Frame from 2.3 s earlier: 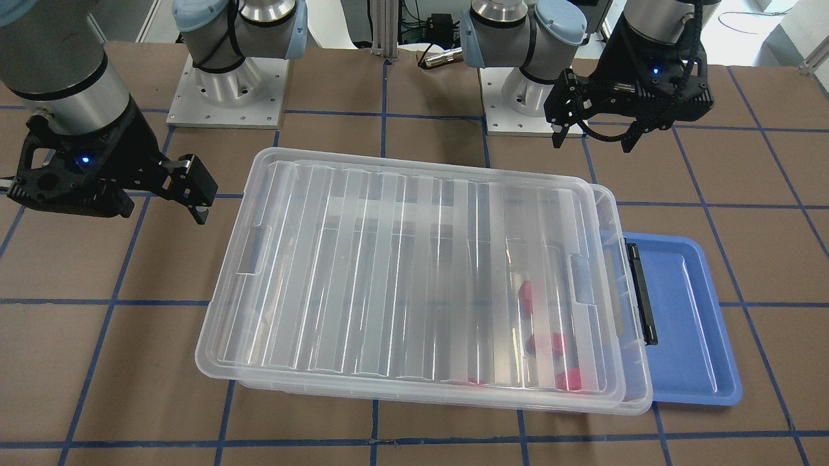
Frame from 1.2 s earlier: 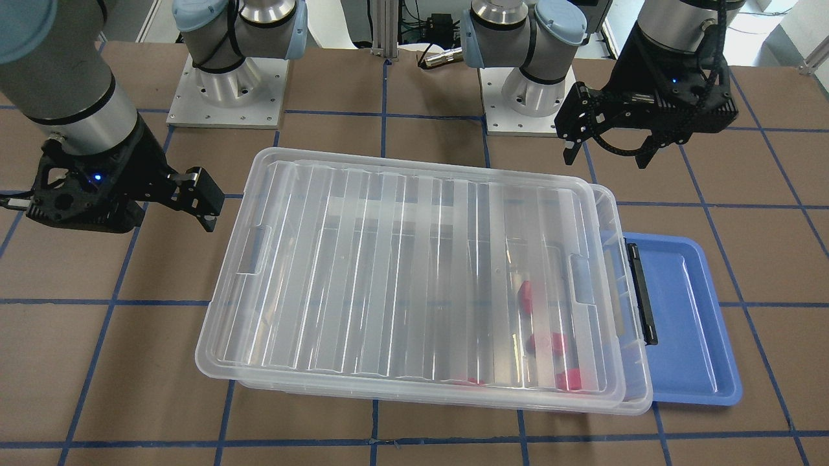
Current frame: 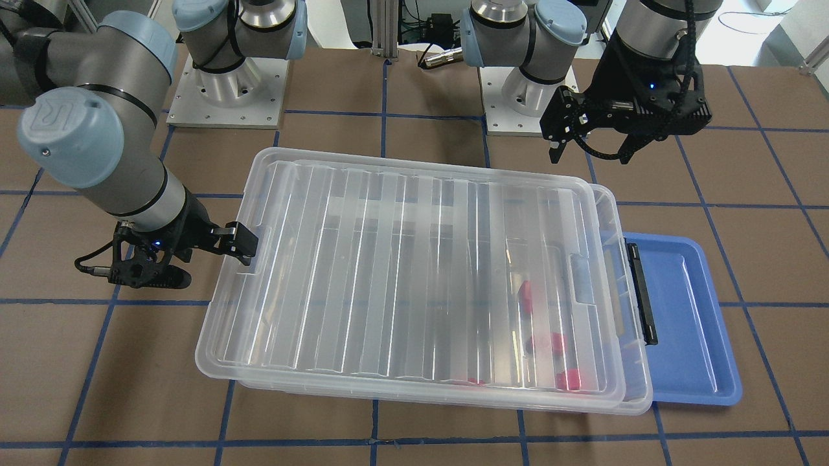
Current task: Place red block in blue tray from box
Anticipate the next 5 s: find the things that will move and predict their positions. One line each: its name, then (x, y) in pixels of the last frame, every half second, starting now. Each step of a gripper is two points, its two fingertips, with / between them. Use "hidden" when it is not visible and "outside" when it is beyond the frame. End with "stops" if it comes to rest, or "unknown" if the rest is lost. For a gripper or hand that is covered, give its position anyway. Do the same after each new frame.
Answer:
clear plastic box lid: (417, 267) (417, 267) (406, 267) (389, 267) (358, 265) (341, 264) (326, 263) (318, 262) (310, 262) (303, 262) (302, 261)
robot's left gripper: (619, 163)/(556, 161) (608, 163)/(547, 162) (613, 163)/(551, 163) (612, 163)/(550, 163) (608, 166)/(548, 166) (607, 168)/(546, 167) (606, 175)/(546, 173) (594, 222)/(537, 221) (575, 262)/(523, 260) (564, 271)/(514, 269) (560, 276)/(512, 274)
robot's right gripper: (246, 259)/(192, 256) (244, 262)/(189, 259) (227, 265)/(172, 262) (206, 267)/(151, 264) (173, 267)/(118, 265) (147, 267)/(91, 266) (137, 266)/(80, 265) (117, 263)/(59, 262) (112, 261)/(54, 261) (111, 253)/(50, 252) (86, 217)/(18, 212)

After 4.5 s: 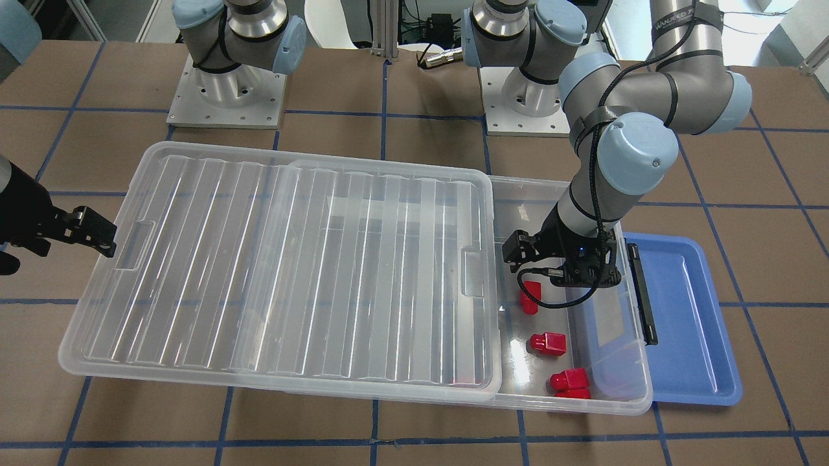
red block: (530, 296) (530, 296) (530, 296) (530, 296) (530, 296) (530, 296) (531, 296) (533, 294) (536, 292) (603, 265) (665, 243)
robot's left gripper: (563, 271)/(514, 269) (559, 276)/(512, 274) (556, 281)/(510, 278) (556, 284)/(510, 281) (556, 289)/(511, 287) (552, 292)/(508, 290) (548, 293)/(507, 291) (533, 294)/(517, 293) (539, 286)/(523, 285) (568, 247)/(549, 246) (670, 234)/(650, 234)
robot's right gripper: (110, 251)/(48, 249) (84, 214)/(14, 208) (79, 204)/(9, 198) (88, 206)/(19, 201) stops

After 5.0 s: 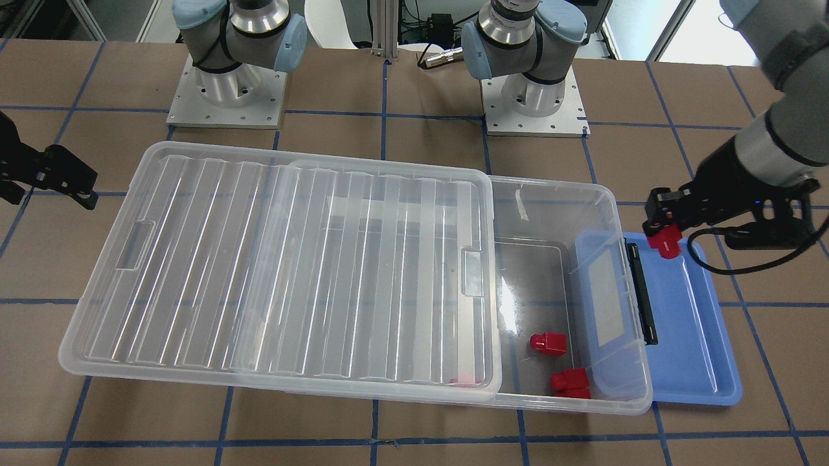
clear plastic box lid: (302, 261) (302, 261) (302, 261) (302, 261) (302, 261) (305, 262) (309, 263) (338, 265) (368, 267) (390, 268) (400, 269)
red block: (665, 241) (672, 269) (679, 298) (678, 312) (668, 312) stops
robot's left gripper: (661, 234)/(641, 234) (711, 277)/(693, 275) (692, 306)/(676, 303) (685, 309)/(668, 307) (715, 288)/(675, 286) (700, 224)/(644, 220) (624, 175)/(559, 172) (586, 166)/(523, 167) stops
robot's right gripper: (91, 204)/(23, 198) (78, 219)/(13, 213) (61, 234)/outside (77, 229)/(17, 228) (96, 226)/(38, 225) (108, 226)/(51, 227) (119, 229)/(62, 231) (142, 237)/(85, 238) (172, 242)/(115, 242) (208, 248)/(151, 245) (224, 248)/(168, 246)

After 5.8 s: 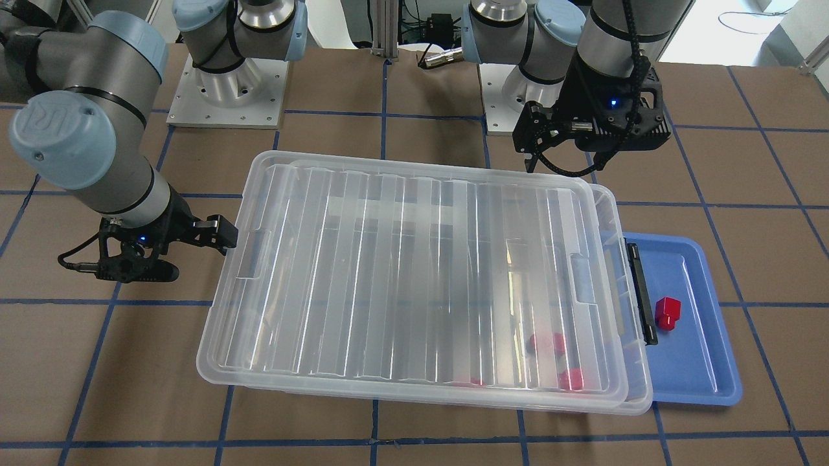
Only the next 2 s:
robot's right gripper: (224, 250)/(168, 248) (201, 248)/(137, 246) (221, 216)/(152, 217) (211, 210)/(140, 210) (213, 192)/(144, 192)

